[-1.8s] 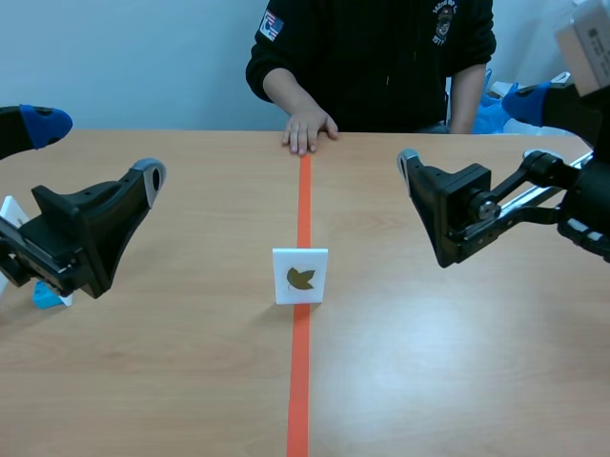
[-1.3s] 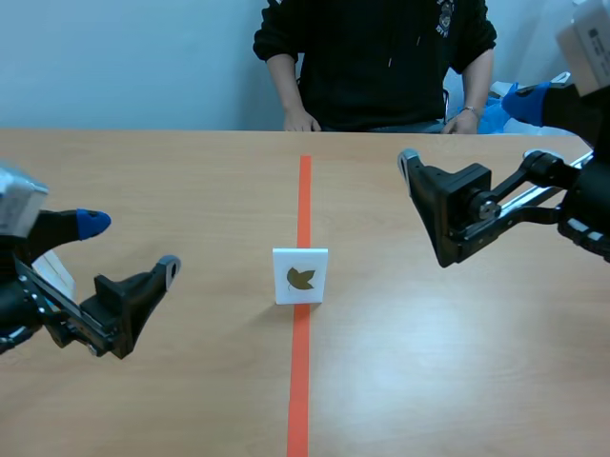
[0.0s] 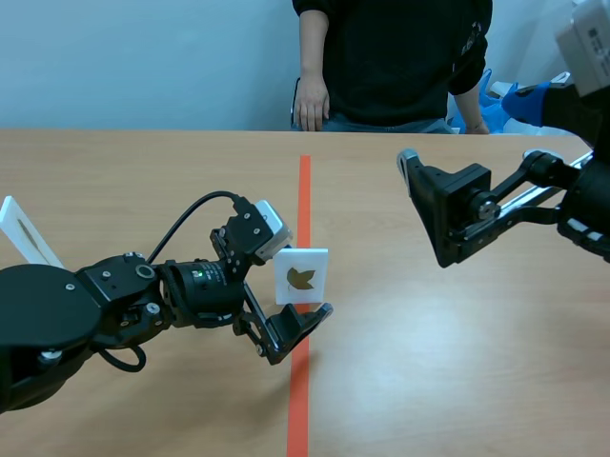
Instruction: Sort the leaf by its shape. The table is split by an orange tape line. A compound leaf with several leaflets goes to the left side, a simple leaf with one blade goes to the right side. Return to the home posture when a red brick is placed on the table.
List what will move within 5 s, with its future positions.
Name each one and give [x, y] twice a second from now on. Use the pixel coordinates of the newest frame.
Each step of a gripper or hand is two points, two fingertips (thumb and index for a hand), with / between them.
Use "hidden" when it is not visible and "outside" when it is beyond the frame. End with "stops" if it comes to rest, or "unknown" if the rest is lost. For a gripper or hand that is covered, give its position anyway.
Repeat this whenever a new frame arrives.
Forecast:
white card with a single lobed leaf: [300, 276] [301, 277] [301, 277] [304, 280] [295, 270] [225, 246] [125, 254] [70, 280] [75, 287] [80, 294] [82, 297]
hand on the left: [327, 118]/[319, 130] [327, 119]/[320, 130] [328, 119]/[321, 130] [328, 120]/[321, 131] [327, 120]/[321, 131] [327, 120]/[320, 131] [326, 121]/[320, 131] [326, 123]/[320, 131] [332, 126]/[326, 135] [338, 128]/[331, 139] [355, 131]/[346, 140]
robot's left gripper: [288, 255]/[324, 302] [289, 264]/[322, 313] [296, 275]/[313, 300] [303, 285]/[306, 289] [305, 283]/[307, 285] [227, 234]/[229, 234] [124, 270]/[126, 271] [77, 284]/[80, 284] [64, 287]/[79, 289] [38, 283]/[105, 291] [10, 206]/[88, 222]

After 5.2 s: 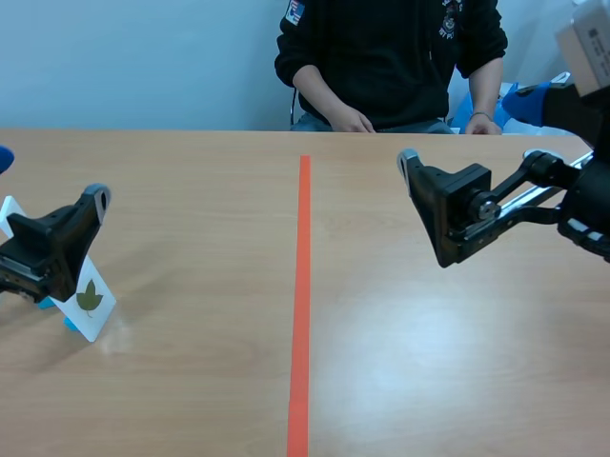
white card with a compound leaf: hidden hidden hidden [322, 150] [298, 264] [301, 269] stops
hand on the left: [374, 132]/[365, 140] outside outside [336, 164]/[323, 173] [328, 266]/[282, 267] [331, 217]/[288, 212] [321, 130]/[305, 133] [313, 129]/[303, 136] stops
robot's left gripper: [14, 157]/[99, 185] [65, 84]/[147, 137] [68, 66]/[153, 122] [75, 68]/[158, 125] stops
robot's right gripper: [408, 155]/[508, 104] [408, 155]/[508, 104] [408, 156]/[508, 105] [408, 156]/[508, 105] [408, 156]/[508, 105] [410, 168]/[507, 114] [450, 241]/[525, 193] [408, 250]/[465, 206] [340, 261]/[391, 222] [275, 295]/[325, 253] [257, 312]/[304, 264]

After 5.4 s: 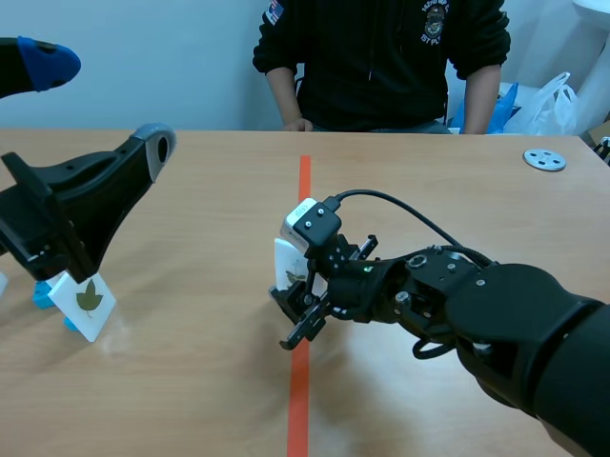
white card with a compound leaf: [300, 269] [295, 277] [340, 253] [473, 238] [551, 277] [562, 285] stops
red and green toy brick flower: hidden hidden hidden hidden hidden hidden hidden hidden [454, 126] hidden [370, 96]
hand on the left: [313, 129]/[303, 136] [313, 129]/[303, 136] [313, 129]/[303, 136] [313, 129]/[303, 136] [313, 129]/[303, 136] [314, 129]/[304, 137] [319, 129]/[309, 138] [353, 129]/[345, 139] [422, 121]/[417, 132] outside [363, 83]/[366, 102]
hand on the right: outside outside outside outside outside outside [478, 132]/[495, 134] outside [443, 120]/[462, 132] [393, 131]/[406, 141] outside
robot's right gripper: [272, 290]/[294, 269] [283, 280]/[287, 276] [312, 255]/[316, 252] [466, 236]/[472, 235] [554, 279]/[560, 280] [528, 279]/[589, 288] [606, 203]/outside [598, 85]/outside [558, 54]/outside [535, 63]/outside [535, 63]/outside

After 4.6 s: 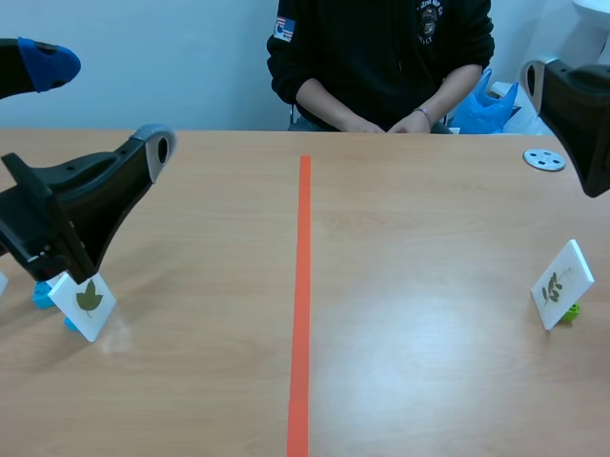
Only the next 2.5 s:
red and green toy brick flower: hidden [370, 96] [331, 202] [300, 287] stops
hand on the left: outside [363, 83]/[366, 102] [354, 203]/[320, 215] [344, 286]/[285, 292] [332, 221]/[294, 228] [321, 156]/[303, 164]

